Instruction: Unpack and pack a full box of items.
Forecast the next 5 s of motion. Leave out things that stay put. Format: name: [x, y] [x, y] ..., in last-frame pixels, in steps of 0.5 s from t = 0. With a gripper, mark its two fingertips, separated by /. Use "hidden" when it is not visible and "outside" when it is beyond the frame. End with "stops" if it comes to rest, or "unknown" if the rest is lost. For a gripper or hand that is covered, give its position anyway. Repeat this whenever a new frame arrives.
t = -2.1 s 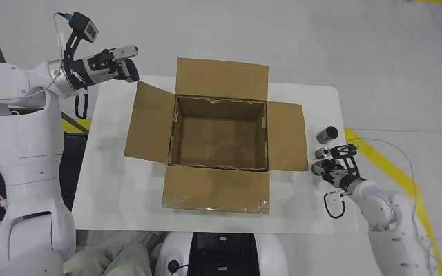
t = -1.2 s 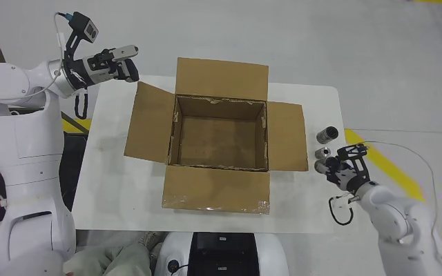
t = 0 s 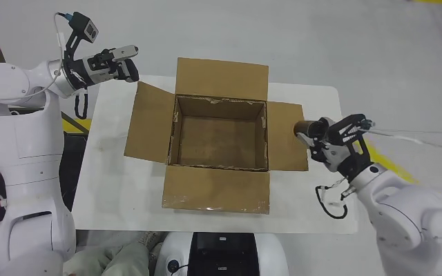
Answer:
dark metal sleeve: [309, 130] [286, 129] [286, 129] [257, 127] [228, 124] [211, 125] [202, 127] [198, 134] [198, 137] stops
robot's right gripper: [297, 134]/[316, 122] [275, 134]/[293, 121] [275, 134]/[293, 121] [247, 128]/[263, 112] [216, 130]/[228, 113] [204, 133]/[214, 117] [195, 135]/[203, 121] [190, 141]/[198, 127] [190, 143]/[198, 130] [184, 143]/[199, 120] [187, 140]/[208, 109]

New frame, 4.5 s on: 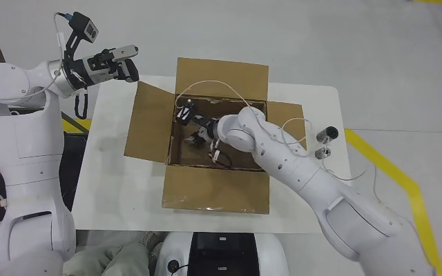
robot's right gripper: [184, 143]/[199, 120] [187, 140]/[208, 109] [210, 137]/[237, 105] [243, 143]/[276, 114] [273, 150]/[309, 130] [293, 154]/[333, 139] [287, 155]/[327, 138] [301, 154]/[341, 143] [310, 158]/[347, 154] [309, 153]/[346, 151] [309, 150]/[341, 150]

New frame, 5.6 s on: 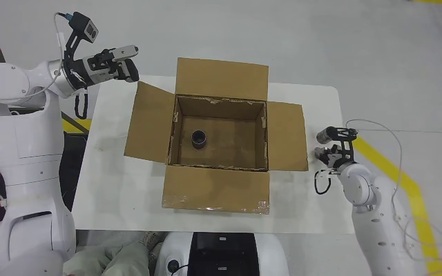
small silver bushing: [323, 153] [324, 153] [327, 151] [335, 143] [328, 130] [286, 120] [248, 120] [228, 123] [222, 126] [220, 130] [220, 134]
robot's right gripper: [313, 148]/[334, 149] [314, 149]/[329, 150] [323, 148]/[331, 149] [333, 140]/[342, 140] [328, 127]/[337, 125] [280, 114]/[289, 110] [234, 120]/[241, 114] [218, 124]/[224, 118] [214, 126]/[219, 121] [214, 131]/[220, 126] [210, 137]/[223, 125]

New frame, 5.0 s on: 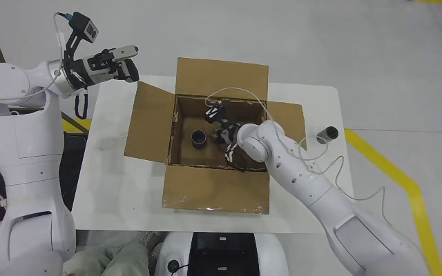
robot's right gripper: [210, 137]/[223, 125] [207, 135]/[226, 118] [215, 129]/[237, 110] [229, 130]/[254, 109] [267, 125]/[297, 109] [303, 126]/[333, 119] [318, 129]/[345, 128] [318, 129]/[346, 128] [320, 128]/[351, 130] [318, 129]/[347, 133] [317, 129]/[344, 134]

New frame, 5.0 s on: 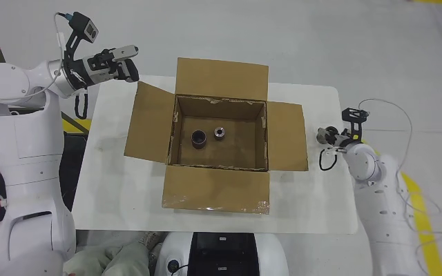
dark metal sleeve: [327, 135] [330, 132] [328, 130] [325, 127] [319, 117] [294, 109] [261, 114] [245, 119] [237, 124] [235, 126] [235, 128]
robot's right gripper: [317, 129]/[344, 134] [322, 128]/[336, 131] [320, 128]/[334, 129] [316, 125]/[332, 124] [318, 114]/[336, 112] [280, 110]/[297, 102] [246, 119]/[262, 108] [233, 124]/[247, 114] [228, 128]/[241, 119] [226, 128]/[239, 120] [228, 130]/[240, 123]

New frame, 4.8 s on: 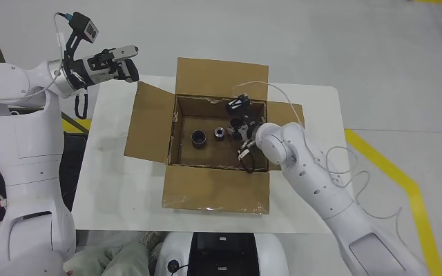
robot's right gripper: [227, 130]/[240, 123] [227, 131]/[239, 124] [223, 135]/[243, 124] [216, 136]/[242, 119] [222, 143]/[245, 123] [265, 147]/[279, 126] [296, 148]/[307, 130] [303, 148]/[315, 132] [303, 148]/[315, 132] [303, 148]/[314, 133] [308, 148]/[311, 140]

